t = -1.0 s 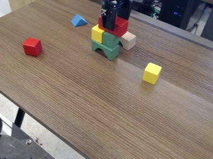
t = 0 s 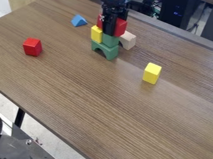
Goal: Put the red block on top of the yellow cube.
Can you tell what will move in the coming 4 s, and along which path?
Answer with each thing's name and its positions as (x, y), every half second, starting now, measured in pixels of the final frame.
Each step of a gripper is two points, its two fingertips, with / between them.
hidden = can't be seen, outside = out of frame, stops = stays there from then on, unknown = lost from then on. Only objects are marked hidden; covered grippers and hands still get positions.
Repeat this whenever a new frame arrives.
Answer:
red rectangular block: (112, 25) (129, 27) (146, 28) (154, 40) (154, 45) (155, 49) (154, 57) (155, 61) (156, 62)
black robot gripper: (109, 34)/(116, 28) (126, 37)/(133, 30) (144, 39)/(149, 31) (152, 52)/(156, 43) (153, 58)/(157, 48) (154, 61)/(158, 52) (153, 69)/(157, 60) (154, 72)/(158, 63) (154, 73)/(161, 61)

